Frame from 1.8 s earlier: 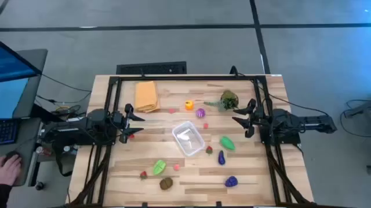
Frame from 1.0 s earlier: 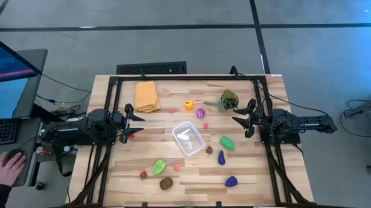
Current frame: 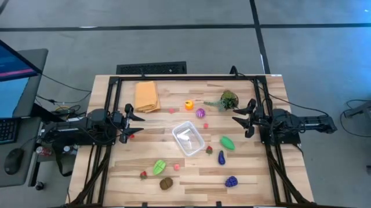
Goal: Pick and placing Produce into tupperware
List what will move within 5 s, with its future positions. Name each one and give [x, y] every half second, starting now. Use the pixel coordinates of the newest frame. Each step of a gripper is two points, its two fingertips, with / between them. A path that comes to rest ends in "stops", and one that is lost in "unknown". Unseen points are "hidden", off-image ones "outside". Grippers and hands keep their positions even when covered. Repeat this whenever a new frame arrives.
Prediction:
robot's left gripper: [145, 121]/[144, 128] [145, 121]/[144, 128] [145, 121]/[144, 128] [145, 121]/[144, 128] [145, 121]/[144, 128] [145, 121]/[144, 126] [145, 113]/[144, 116] [144, 110]/[144, 113] stops
robot's right gripper: [232, 117]/[233, 110] [232, 117]/[233, 110] [232, 117]/[233, 110] [232, 117]/[233, 110] [232, 117]/[233, 110] [233, 115]/[232, 114] [233, 111]/[233, 109] [235, 114]/[233, 113] [243, 118]/[239, 117] [243, 124]/[241, 122] [237, 135]/[237, 132]

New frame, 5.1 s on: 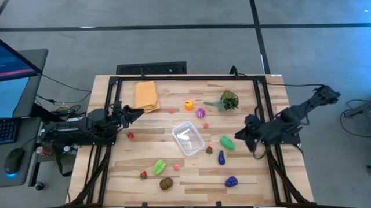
robot's right gripper: [234, 138]/[235, 135] [219, 138]/[220, 133] [211, 132]/[214, 125] [206, 131]/[210, 124] [206, 127]/[210, 121] [205, 128]/[209, 121] [204, 130]/[208, 123] [205, 128]/[207, 125] [205, 128]/[207, 125] [204, 126]/[206, 123] [204, 133]/[205, 129]

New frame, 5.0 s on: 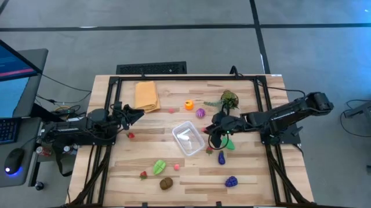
small pink cube: [203, 130] [198, 132] [190, 133] [180, 134] stops
robot's left gripper: [144, 111]/[144, 114] [144, 111]/[144, 114] [144, 111]/[144, 114] [144, 111]/[144, 114] [144, 111]/[144, 114] [144, 111]/[144, 114] [144, 111]/[144, 114] [144, 111]/[144, 114] [144, 111]/[144, 114] [146, 115]/[146, 120] [150, 111]/[152, 118]
robot's right gripper: [204, 132]/[205, 129] [199, 134]/[200, 131] [190, 135]/[191, 132] [181, 136]/[182, 133] [180, 134]/[181, 131] [181, 135]/[183, 132] [181, 135]/[182, 132] [179, 136]/[182, 131] [180, 136]/[183, 130] [195, 129]/[197, 123] [223, 123]/[227, 117]

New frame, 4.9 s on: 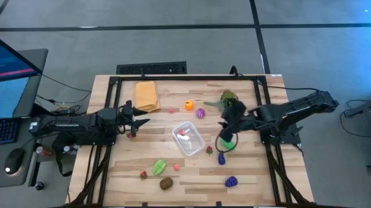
small pink cube: [171, 110] [171, 110] [171, 110] [171, 110] [171, 110] [171, 110] [171, 110] [171, 110] [171, 111] [173, 110] [179, 117]
robot's left gripper: [148, 113]/[150, 119] [161, 111]/[163, 117] [168, 110]/[170, 116] [171, 107]/[172, 113] [171, 107]/[172, 113] [171, 109]/[172, 115] [171, 110]/[172, 113] [171, 110]/[172, 113] [172, 112]/[173, 115] [174, 115]/[174, 118] [181, 115]/[181, 119]
robot's right gripper: [219, 123]/[222, 117] [232, 127]/[236, 122] [232, 135]/[235, 131] stops

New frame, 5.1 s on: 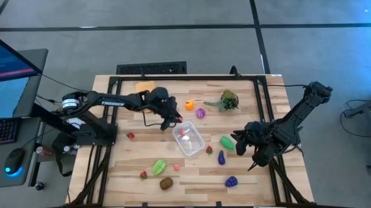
small pink cube: [180, 119] [181, 126] [180, 133] [180, 134] [188, 139] [195, 143] stops
robot's left gripper: [182, 119]/[182, 122] [184, 126]/[183, 129] [181, 132]/[180, 135] [181, 132]/[180, 136] [182, 130]/[181, 136] [182, 118]/[182, 124] [175, 103]/[176, 109] [171, 105]/[172, 111] stops
robot's right gripper: [230, 135]/[233, 131] [230, 135]/[233, 131] [230, 135]/[233, 132] [230, 135]/[232, 132] [230, 136]/[232, 132] [226, 143]/[229, 139] [214, 151]/[216, 147] [209, 154]/[213, 146] [207, 153]/[212, 146] stops

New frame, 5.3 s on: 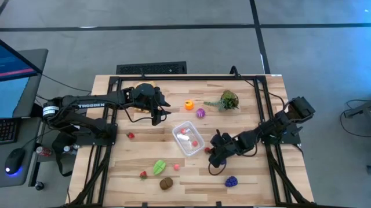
robot's right gripper: [209, 152]/[211, 150] [207, 154]/[210, 149] [205, 156]/[209, 148] [202, 153]/[206, 145] [203, 153]/[207, 145] [203, 153]/[206, 144] [203, 153]/[206, 144] [204, 154]/[206, 145] [204, 154]/[207, 145] [203, 156]/[205, 147] [203, 154]/[205, 149]

